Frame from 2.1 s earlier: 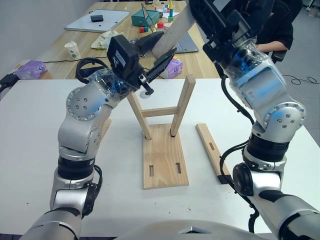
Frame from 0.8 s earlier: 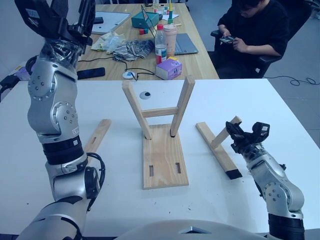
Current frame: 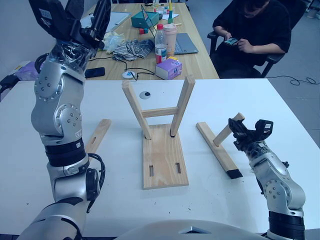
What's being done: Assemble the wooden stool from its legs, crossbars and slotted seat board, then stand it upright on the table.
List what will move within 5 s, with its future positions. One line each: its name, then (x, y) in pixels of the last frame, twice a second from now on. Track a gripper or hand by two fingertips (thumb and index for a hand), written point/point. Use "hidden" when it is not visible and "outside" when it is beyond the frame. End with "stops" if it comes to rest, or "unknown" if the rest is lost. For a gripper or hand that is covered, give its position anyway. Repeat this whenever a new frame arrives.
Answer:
short wooden crossbar: (229, 130) (228, 131) (226, 132) (226, 128) (216, 138) (209, 147) (210, 149) (210, 153) (210, 158) (209, 160) (206, 160)
slotted wooden leg: (218, 149) (219, 149) (220, 148) (220, 143) (223, 139) (226, 139) (227, 139) stops
smartphone: (231, 41) (224, 37) (227, 42) (235, 44) (231, 40) (225, 37) (231, 39) (239, 42) (248, 46) (247, 43) (240, 36)
right gripper: (229, 119)/(238, 120) (227, 122)/(235, 123) (223, 124)/(231, 124) (221, 129)/(228, 128) (222, 144)/(231, 139) (208, 146)/(220, 141) (200, 146)/(212, 141) (202, 151)/(214, 146) (205, 156)/(216, 151) (202, 158)/(212, 152) (197, 157)/(205, 150)
hand on the left: (230, 38)/(226, 41) (226, 34)/(222, 36) (227, 39)/(223, 41) (233, 41)/(230, 44) (231, 37)/(227, 39) (227, 34)/(223, 36) (232, 36)/(228, 38) (239, 40)/(237, 43) (247, 43)/(245, 48) (245, 40)/(243, 44) (237, 33)/(234, 36)
hand on the right: (237, 41)/(237, 44) (230, 37)/(229, 41) (233, 42)/(232, 46) (241, 44)/(240, 47) (237, 40)/(236, 43) (231, 37)/(230, 40) (236, 39)/(235, 42) (245, 41)/(244, 45) (253, 43)/(252, 48) (252, 41)/(251, 45) (246, 35)/(244, 38)

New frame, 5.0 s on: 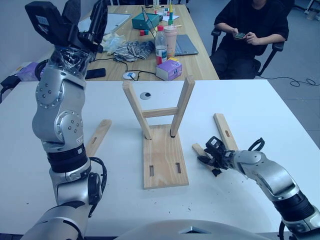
short wooden crossbar: (206, 160) (210, 156) (210, 157) (225, 103) (239, 50) (231, 34) (224, 36) (221, 39) (216, 47) (209, 74) (213, 81)
smartphone: (240, 36) (241, 38) (242, 43) (247, 51) (252, 59) hidden hidden hidden hidden (246, 32) (246, 32)
left gripper: (98, 1)/(106, 0) (98, 1)/(105, 0) (98, 1)/(106, 0) (140, 32)/(152, 38) (182, 64)/(198, 76) (203, 59)/(221, 72) (209, 53)/(225, 64) (211, 47)/(222, 48) (207, 56)/(214, 57) (199, 82)/(205, 84) (202, 88)/(209, 91)
right gripper: (197, 157)/(205, 150) (202, 157)/(206, 148) (192, 156)/(197, 145) (218, 89)/(224, 83) (243, 22)/(251, 21) (237, 0)/(245, 1) (227, 3)/(236, 4) (224, 6)/(233, 8) (225, 17)/(230, 20) (226, 48)/(218, 59) (212, 58)/(209, 64)
hand on the left: (237, 33)/(234, 36) (238, 34)/(237, 39) (238, 39)/(237, 44) (244, 47)/(243, 53) (250, 55)/(249, 61) (246, 49)/(246, 54) outside outside (258, 33)/(256, 36) (244, 29)/(243, 34) (244, 29)/(243, 34)
hand on the right: (246, 35)/(244, 38) (247, 37)/(246, 40) (250, 43)/(247, 47) outside outside outside outside outside outside (251, 32)/(250, 34) (251, 32)/(250, 34)

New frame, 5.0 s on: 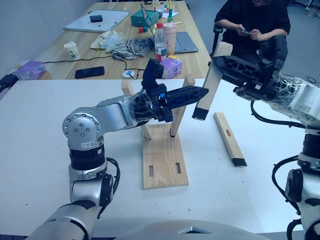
short wooden crossbar: (213, 81) (214, 82) (241, 121) (246, 119) (242, 121) (240, 124) (239, 120) (241, 120) (241, 122) (250, 99) (264, 60)
slotted wooden leg: (230, 139) (230, 139) (230, 139) (230, 139) (231, 139) (233, 139) (233, 136) (234, 136) (234, 138) (226, 113) (213, 73)
smartphone: (246, 32) (246, 32) (245, 32) (245, 32) (246, 33) (246, 34) (247, 33) (253, 33) (263, 15) (267, 7) (268, 8)
left gripper: (202, 88)/(209, 91) (199, 86)/(205, 88) (189, 82)/(194, 84) (189, 84)/(195, 87) (189, 85)/(195, 89) (189, 84)/(196, 88) (189, 84)/(196, 87) (188, 81)/(195, 84) (187, 78)/(194, 81) (188, 81)/(195, 84) (189, 87)/(197, 92)
right gripper: (212, 58)/(209, 64) (214, 60)/(218, 61) (242, 111)/(250, 112) (247, 110)/(256, 111) (244, 112)/(251, 114) (240, 116)/(248, 117) (238, 112)/(245, 113) (239, 116)/(247, 117) (233, 135)/(245, 132) (228, 130)/(241, 124) (224, 109)/(235, 100)
hand on the left: (244, 29)/(243, 34) (243, 29)/(243, 34) (242, 29)/(243, 35) (243, 29)/(243, 35) (244, 30)/(243, 35) (245, 31)/(244, 36) (246, 30)/(247, 35) (254, 30)/(254, 35) (264, 9)/(268, 12) (269, 1)/(274, 2) (270, 1)/(275, 2)
hand on the right: (251, 32)/(250, 34) (251, 32)/(250, 34) (251, 31)/(249, 34) (251, 31)/(249, 34) (252, 32)/(250, 35) (252, 33)/(250, 36) (253, 32)/(251, 35) (260, 31)/(256, 35) (270, 9)/(266, 11) (275, 0)/(271, 2) (276, 0)/(273, 3)

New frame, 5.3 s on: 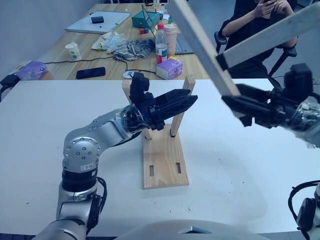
short wooden crossbar: (273, 36) (268, 53) (264, 70) (257, 79) (254, 82) (227, 97) (193, 115) (172, 131) (169, 135) (168, 138) (171, 144)
slotted wooden leg: (206, 48) (204, 55) (202, 63) (196, 77) (193, 82) (176, 97) (156, 114) (143, 131) (141, 137) (140, 139) (143, 142)
left gripper: (190, 91)/(198, 97) (193, 92)/(199, 98) (195, 92)/(199, 99) (196, 88)/(204, 96) (200, 88)/(209, 95) (183, 100)/(191, 108) (161, 113)/(167, 123) (147, 127)/(152, 138) (145, 133)/(150, 143) (144, 135)/(149, 145) (146, 139)/(151, 152)
right gripper: (222, 97)/(231, 85) (214, 107)/(223, 94) (206, 117)/(215, 102) (202, 125)/(211, 110) (201, 129)/(210, 112) (211, 134)/(217, 121) (223, 139)/(227, 131) (230, 142)/(232, 136) (229, 142)/(231, 136) (227, 144)/(230, 138) (226, 145)/(229, 139)

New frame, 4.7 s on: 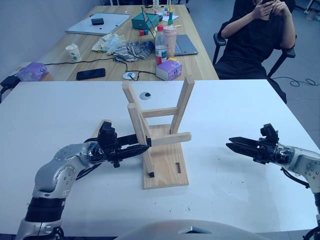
short wooden crossbar: (169, 140) (173, 147) (166, 148) (166, 151) (167, 153) stops
slotted wooden leg: (141, 140) (145, 143) (134, 149) (135, 152) (136, 156) stops
slotted wooden leg: (91, 146) (91, 146) (91, 146) (91, 146) (91, 146) (92, 145) (94, 143) (84, 17) (151, 39) (173, 49) (173, 49)
left gripper: (145, 136)/(150, 146) (147, 140)/(153, 155) (138, 145)/(146, 159) (126, 145)/(134, 160) (114, 145)/(122, 160) (101, 147)/(110, 158) (88, 149)/(98, 153) (82, 36)/(99, 41) (149, 53)/(166, 59) (178, 72)/(180, 83) (162, 63)/(173, 78)
right gripper: (226, 145)/(229, 139) (226, 145)/(229, 140) (225, 147)/(229, 142) (224, 148)/(228, 143) (224, 149)/(228, 144) (225, 147)/(230, 142) (226, 143)/(233, 139) (254, 40)/(261, 39) (195, 4)/(178, 19) (180, 0)/(163, 5) (176, 0)/(169, 11)
hand on the left: (266, 2)/(274, 3) (265, 2)/(273, 4) (261, 4)/(270, 5) (263, 3)/(272, 4) (265, 2)/(273, 3) (266, 2)/(274, 3) (266, 2)/(274, 3) (267, 0)/(274, 1) (260, 1)/(266, 0) outside outside

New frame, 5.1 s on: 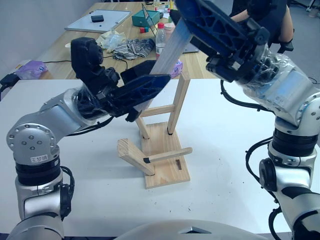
short wooden crossbar: (168, 155) (167, 155) (174, 152) (174, 151) (161, 154) (154, 151) stops
slotted wooden leg: (135, 157) (135, 157) (144, 156) (145, 154) (128, 153) (122, 147) stops
slotted wooden leg: (173, 49) (210, 53) (209, 51) (202, 58) (185, 102) (194, 135) (201, 145) (199, 149) (197, 149) (196, 149) (186, 147)
wooden seat board with two attached legs: (160, 137) (160, 137) (163, 136) (163, 135) (158, 138) (155, 136) stops
left gripper: (159, 61)/(171, 76) (115, 115)/(118, 133) (140, 143)/(144, 166) (148, 146)/(152, 164) (126, 146)/(133, 162) (118, 139)/(126, 156) stops
right gripper: (175, 0)/(170, 12) (202, 37)/(199, 41) (198, 37)/(197, 41) (186, 57)/(192, 55) (172, 102)/(178, 96) (183, 139)/(186, 130) (189, 153)/(190, 139) (185, 157)/(187, 143) (184, 158)/(185, 143) (183, 158)/(183, 144) (173, 157)/(174, 143)

